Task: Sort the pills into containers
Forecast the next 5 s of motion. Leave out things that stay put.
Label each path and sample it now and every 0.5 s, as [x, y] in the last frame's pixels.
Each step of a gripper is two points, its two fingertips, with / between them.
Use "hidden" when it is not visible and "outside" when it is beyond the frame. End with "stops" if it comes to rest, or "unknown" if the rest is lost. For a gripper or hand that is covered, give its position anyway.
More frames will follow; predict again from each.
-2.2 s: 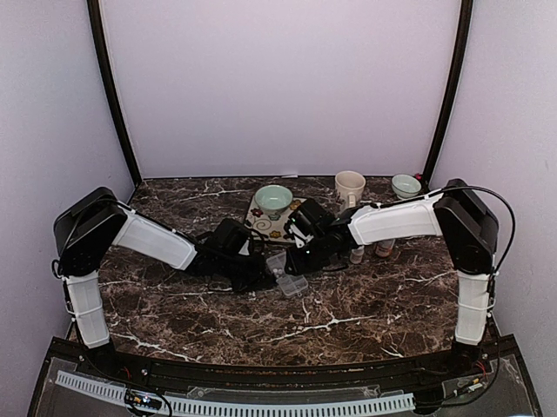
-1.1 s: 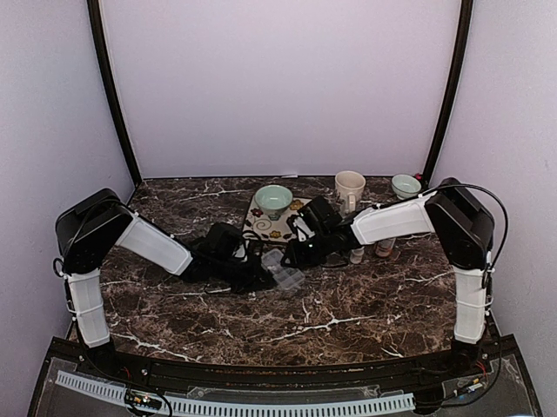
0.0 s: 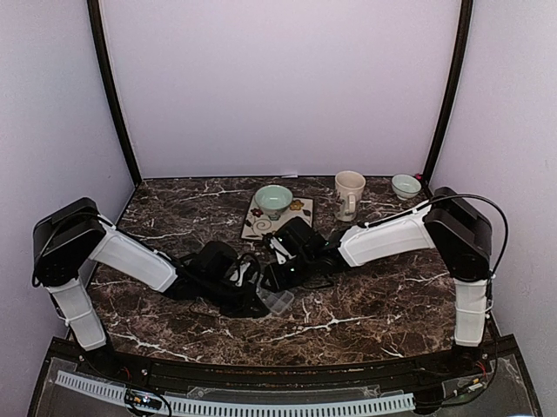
clear plastic pill organizer: [268, 295] [262, 290] stops
robot's left gripper: [265, 309]/[265, 309] [245, 297]/[246, 297] [244, 290]/[245, 290] [240, 287]/[241, 287] [244, 284]/[245, 284] [243, 277]/[244, 277] [240, 280]/[241, 280] [243, 287]/[244, 287] [243, 290]/[244, 290] [244, 288]/[245, 288] [251, 283]/[252, 283]
robot's right gripper: [263, 289]/[274, 286] [265, 299]/[277, 295] [268, 301]/[281, 297] [272, 298]/[289, 294] [266, 292]/[285, 290] [259, 290]/[278, 288] [255, 288]/[275, 285] [255, 288]/[275, 285] [255, 289]/[275, 285] [254, 290]/[274, 286] [257, 293]/[277, 289]

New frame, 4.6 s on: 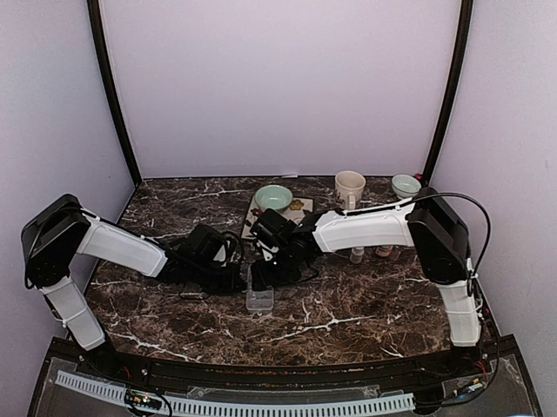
robot's left gripper: [245, 287]/[246, 287] [253, 283]/[253, 283] [242, 289]/[243, 289] [236, 289]/[237, 289] [234, 296]/[235, 296] [239, 302]/[240, 302] [244, 300]/[245, 300] [251, 305]/[252, 305] [257, 307]/[257, 307] [246, 295]/[247, 295] [232, 286]/[232, 286]

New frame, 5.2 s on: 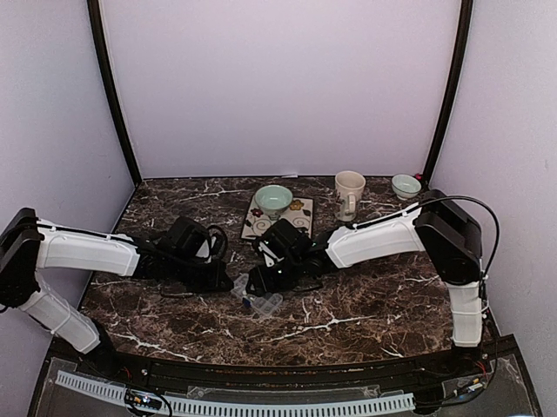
clear plastic pill organizer: [256, 295] [257, 295] [257, 295] [257, 295] [257, 295] [257, 295] [257, 295] [264, 291] [284, 279] stops
robot's left gripper: [232, 286]/[232, 286] [244, 284]/[244, 283] [245, 290]/[245, 290] [245, 290]/[246, 290] [246, 290]/[247, 290] [247, 291]/[247, 291] [247, 291]/[247, 291] [227, 259]/[231, 258] [223, 259]/[226, 258] [220, 259]/[222, 258] [216, 259]/[219, 259]
robot's right gripper: [249, 293]/[268, 290] [251, 298]/[270, 292] [250, 300]/[271, 291] [246, 306]/[273, 292] [244, 309]/[271, 292] [245, 306]/[269, 291] [246, 305]/[269, 290] [255, 298]/[279, 288] [273, 285]/[299, 282] [275, 278]/[300, 280] [270, 277]/[303, 279]

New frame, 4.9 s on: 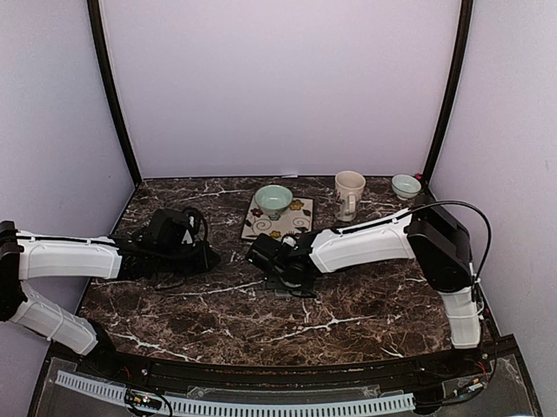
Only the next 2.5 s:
robot's left gripper: [217, 259]/[219, 259] [216, 259]/[218, 259] [203, 234]/[209, 232] [171, 194]/[191, 192] [151, 187]/[171, 184] [143, 199]/[162, 198]
robot's right gripper: [274, 278]/[302, 280] [271, 278]/[305, 279] [274, 250]/[315, 246] [416, 187]/[452, 203] [432, 208]/[466, 221] [430, 208]/[462, 220]

